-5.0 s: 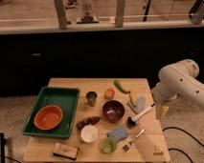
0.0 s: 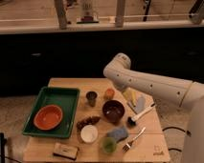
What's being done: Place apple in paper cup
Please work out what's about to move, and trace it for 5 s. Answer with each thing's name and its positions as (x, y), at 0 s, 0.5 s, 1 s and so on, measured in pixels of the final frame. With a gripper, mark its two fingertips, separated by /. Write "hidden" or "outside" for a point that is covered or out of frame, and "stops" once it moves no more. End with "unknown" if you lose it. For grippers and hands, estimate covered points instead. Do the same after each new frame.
red-yellow apple: (109, 94) (109, 94) (109, 94) (109, 94) (109, 94) (109, 94) (109, 94) (110, 94) (111, 94) (111, 91) (110, 88)
robot's right gripper: (129, 101)/(116, 86) (127, 100)/(114, 86) (129, 99)/(115, 85) (129, 98)/(113, 87) (127, 98)/(110, 90) (125, 99)/(108, 91) (121, 99)/(104, 92) (118, 99)/(104, 93) (114, 96)/(110, 95) (111, 92)/(110, 91) (109, 89)/(108, 89)

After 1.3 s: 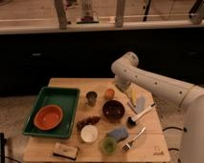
red-yellow apple: (109, 94) (109, 94) (109, 94) (109, 94) (109, 94) (110, 94) (111, 92) (110, 89) (109, 86) (108, 89) (107, 92)
robot's right gripper: (129, 98)/(114, 85) (128, 99)/(111, 89) (127, 98)/(109, 90) (123, 99)/(106, 91) (120, 99)/(103, 92) (116, 98)/(108, 94) (112, 93)/(111, 93) (110, 90)/(109, 89) (108, 88)/(107, 87) (107, 87)/(106, 86) (106, 86)/(104, 86)

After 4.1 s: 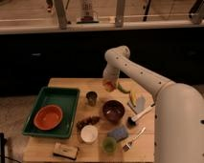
red-yellow apple: (109, 86) (108, 89) (107, 93) (106, 97) (105, 100) (105, 104) (104, 108) (103, 111) (102, 115) (101, 119) (99, 122)
robot's right gripper: (108, 87)/(106, 87) (107, 87)/(105, 86) (106, 86)/(104, 86) (104, 91)/(103, 91) (103, 96)/(101, 96) (101, 100)/(100, 100) (100, 104)/(99, 103) (99, 109)/(98, 109) (99, 114)/(97, 114) (98, 119)/(96, 119) (94, 125)/(93, 125)

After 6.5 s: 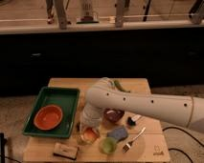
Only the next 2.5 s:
red-yellow apple: (90, 134) (91, 135) (94, 136) (91, 129) (87, 120) (85, 117)
robot's right gripper: (86, 136)/(85, 135) (87, 137)/(86, 137) (90, 139)/(88, 138) (86, 130)/(85, 129) (83, 119)/(81, 119) (81, 119)/(79, 118)

